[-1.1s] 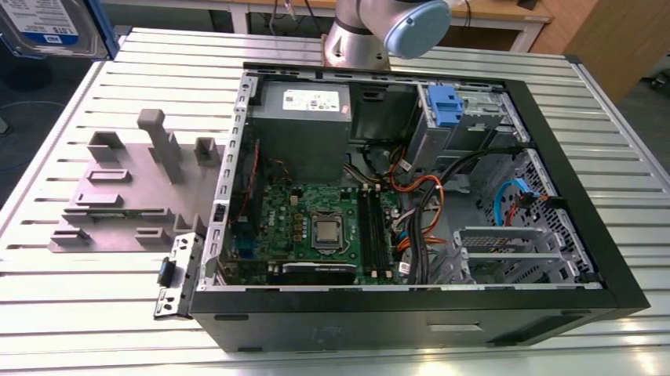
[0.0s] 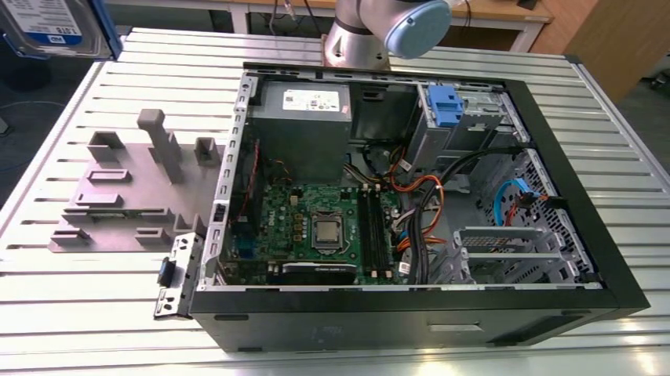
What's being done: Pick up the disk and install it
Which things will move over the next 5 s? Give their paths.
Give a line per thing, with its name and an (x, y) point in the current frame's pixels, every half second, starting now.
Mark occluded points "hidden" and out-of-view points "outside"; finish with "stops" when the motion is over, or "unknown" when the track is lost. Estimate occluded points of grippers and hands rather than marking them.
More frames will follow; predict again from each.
hard drive in blue caddy: (55, 17) (59, 17) (62, 17) (65, 18) (68, 18) (71, 18) stops

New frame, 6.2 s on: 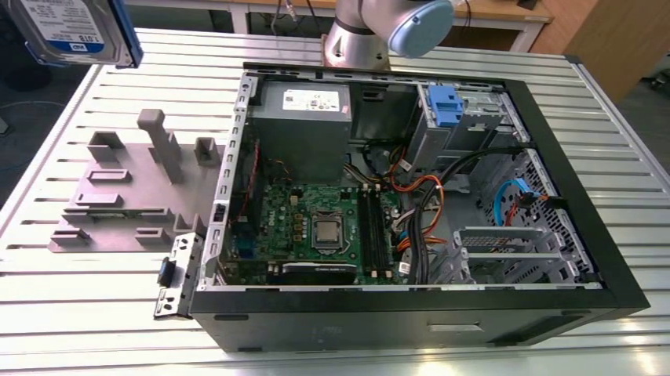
hard drive in blue caddy: (75, 20) (78, 21) (82, 21) (87, 22) (90, 22) (93, 23) (95, 23) (98, 23) stops

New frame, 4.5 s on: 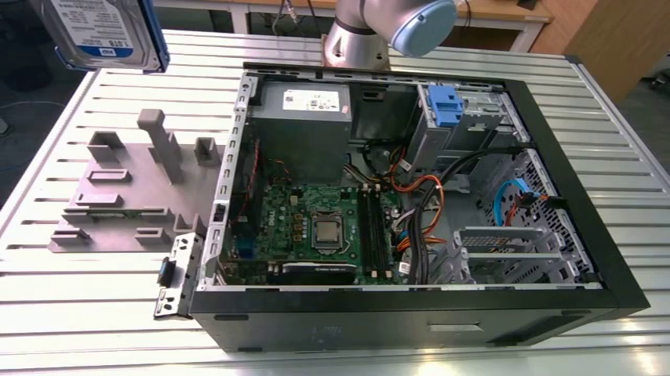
hard drive in blue caddy: (102, 23) (102, 23) (103, 24) (103, 25) (103, 25) (106, 26) (108, 26) (110, 27) stops

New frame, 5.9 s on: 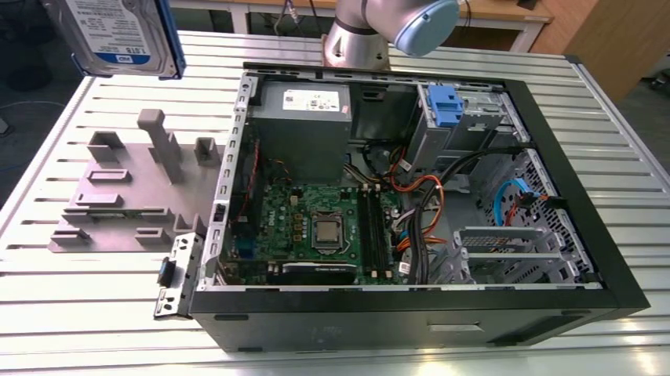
hard drive in blue caddy: (117, 27) (118, 27) (119, 27) (120, 27) (121, 27) (122, 27) (124, 28) (125, 28) (127, 28) stops

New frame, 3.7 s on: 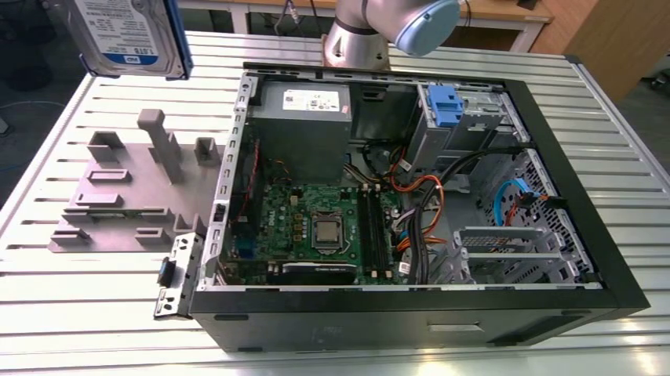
hard drive in blue caddy: (126, 28) (128, 28) (129, 28) (131, 28) (133, 28) (135, 28) (137, 28) (139, 29) (140, 30) stops

